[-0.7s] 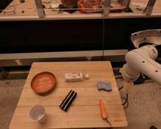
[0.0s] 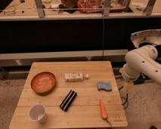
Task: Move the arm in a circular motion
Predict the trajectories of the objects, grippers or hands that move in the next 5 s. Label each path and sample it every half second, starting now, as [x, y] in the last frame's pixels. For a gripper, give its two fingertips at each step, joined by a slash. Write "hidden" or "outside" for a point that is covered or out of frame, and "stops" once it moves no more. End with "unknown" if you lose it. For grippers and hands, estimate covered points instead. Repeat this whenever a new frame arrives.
robot's right gripper: [123, 94]/[118, 75] [123, 94]/[118, 75] [121, 95]/[116, 76] [115, 98]/[108, 79] [107, 100]/[100, 81] [96, 102]/[88, 83] [86, 99]/[77, 81] [80, 93]/[71, 76] [77, 87]/[68, 71] [75, 84]/[67, 69] [80, 82]/[73, 67]

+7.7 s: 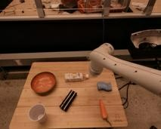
robot's right gripper: [89, 80]/[89, 77] [95, 84]/[94, 74] [103, 92]/[103, 75] [104, 105]/[104, 86] [96, 110]/[95, 90] [82, 107]/[80, 88] [76, 98]/[72, 81] [71, 89]/[66, 74] [68, 81]/[63, 68] [76, 77]/[72, 63] [88, 75]/[85, 61]

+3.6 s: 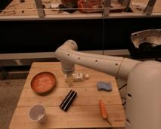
robot's right gripper: [69, 88]/[65, 73] [69, 80]/[64, 67] [78, 76]/[75, 62] [90, 76]/[88, 62] [101, 83]/[100, 68] [107, 96]/[106, 79] [100, 109]/[98, 89] [82, 113]/[80, 93] [73, 100]/[69, 83] [69, 88]/[65, 73] [71, 78]/[67, 64]

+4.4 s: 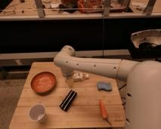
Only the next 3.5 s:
robot's right gripper: [70, 90]/[65, 75] [70, 78]/[65, 65] [83, 77]/[80, 63] [98, 79]/[97, 64] [108, 92]/[108, 75] [104, 106]/[103, 86] [86, 109]/[84, 90] [68, 104]/[66, 86]

